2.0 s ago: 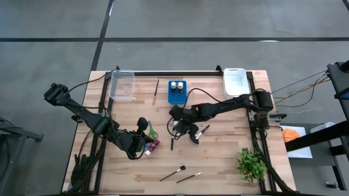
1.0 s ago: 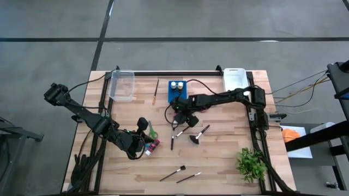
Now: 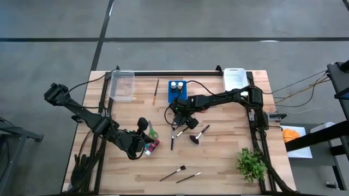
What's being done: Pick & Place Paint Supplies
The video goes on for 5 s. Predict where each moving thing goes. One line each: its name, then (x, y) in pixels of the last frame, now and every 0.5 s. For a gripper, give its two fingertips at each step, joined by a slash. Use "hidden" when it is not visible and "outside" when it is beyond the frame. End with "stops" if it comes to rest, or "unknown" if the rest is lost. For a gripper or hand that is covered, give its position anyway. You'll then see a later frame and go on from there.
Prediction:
robot's right gripper: (180, 122)/(175, 117) (185, 125)/(181, 119) (185, 130)/(181, 124) (183, 130)/(179, 124) (181, 129)/(179, 125) (177, 130)/(176, 127) (172, 125)/(171, 121) (173, 122)/(173, 118) (172, 122)/(172, 119) (172, 123)/(172, 119) (173, 126)/(173, 118)

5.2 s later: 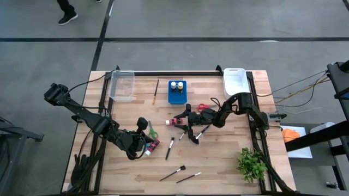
red paint bottle with white cap: (174, 121) (173, 120) (174, 123) (175, 125) (179, 127) (182, 128) (183, 130) (180, 133) stops
robot's left gripper: (154, 140)/(153, 141) (154, 140)/(153, 140) (154, 140)/(153, 140) (154, 140)/(154, 141) (154, 140)/(154, 141) (161, 137)/(160, 138) (170, 131)/(169, 138) (173, 130)/(171, 139) stops
robot's right gripper: (173, 125)/(173, 118) (172, 125)/(172, 118) (176, 124)/(175, 117) (178, 128)/(177, 121) (180, 128)/(180, 124) (181, 131)/(180, 127) (184, 133)/(183, 128) (180, 136)/(179, 131) stops

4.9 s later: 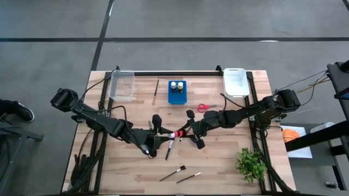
red paint bottle with white cap: (178, 134) (178, 133) (176, 131) (174, 127) (175, 125) (178, 124) stops
robot's left gripper: (173, 132)/(172, 137) (173, 132)/(173, 137) (172, 131)/(172, 136) (169, 125)/(169, 131) (170, 119)/(171, 124) (173, 121)/(173, 127) stops
robot's right gripper: (179, 137)/(178, 132) (180, 138)/(178, 132) (179, 138)/(177, 126) (179, 132)/(180, 120) (180, 129)/(181, 117) (179, 128)/(181, 117) (180, 127)/(180, 121) (180, 129)/(180, 121) (180, 129)/(180, 124) (180, 132)/(180, 123) (180, 129)/(180, 124)

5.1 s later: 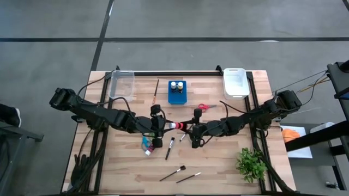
red paint bottle with white cap: (178, 126) (179, 129) (179, 131) (179, 133) (179, 133) (178, 134) (178, 134) (178, 134) (176, 131) (172, 121) (170, 107)
robot's left gripper: (173, 122)/(174, 128) (167, 114)/(167, 126) (172, 128)/(169, 138) (173, 131)/(169, 141) (173, 132)/(171, 139) (173, 132)/(171, 138) (173, 131)/(172, 138) (173, 130)/(172, 134) (173, 129)/(172, 134) (166, 120)/(166, 125) (166, 104)/(167, 108)
robot's right gripper: (180, 129)/(180, 124) (181, 130)/(181, 125) (182, 134)/(182, 129) (181, 135)/(180, 131) (181, 135)/(180, 131) (180, 136)/(180, 131) (180, 137)/(180, 132) (180, 137)/(180, 132) (180, 140)/(179, 129) (184, 137)/(184, 124) (189, 144)/(189, 131)

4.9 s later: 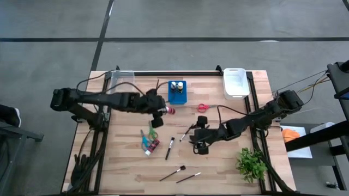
red paint bottle with white cap: (168, 110) (180, 105) hidden hidden hidden hidden hidden hidden hidden hidden hidden
robot's left gripper: (166, 106)/(167, 111) (177, 101)/(177, 105) (180, 92)/(181, 96) (179, 87)/(180, 91) (180, 87)/(181, 90) (179, 89)/(180, 93) (179, 91)/(180, 94) (179, 92)/(180, 96) (179, 91)/(181, 97) (180, 88)/(182, 95) (174, 92)/(174, 100)

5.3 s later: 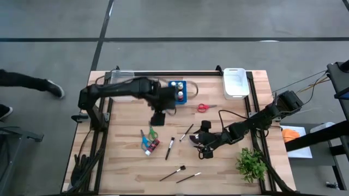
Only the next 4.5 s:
magenta paint bottle with white cap: (153, 147) (153, 147) (153, 147) (154, 148) (154, 149) (155, 149) (156, 150) (157, 151) (164, 155) (173, 157)
robot's left gripper: (164, 109)/(163, 117) (145, 126)/(145, 134) (138, 139)/(141, 147) (145, 146)/(148, 154) (146, 147)/(150, 153) (147, 148)/(151, 154) (148, 149)/(152, 156) (150, 151)/(151, 154) (158, 157)/(159, 161) (167, 157)/(167, 161)
robot's right gripper: (194, 146)/(193, 134) (193, 147)/(193, 134) (193, 147)/(192, 135) (193, 147)/(192, 135) (193, 147)/(192, 135) (193, 147)/(192, 135) (193, 147)/(192, 135) (193, 147)/(192, 135) (193, 156)/(190, 143) (191, 161)/(187, 148)

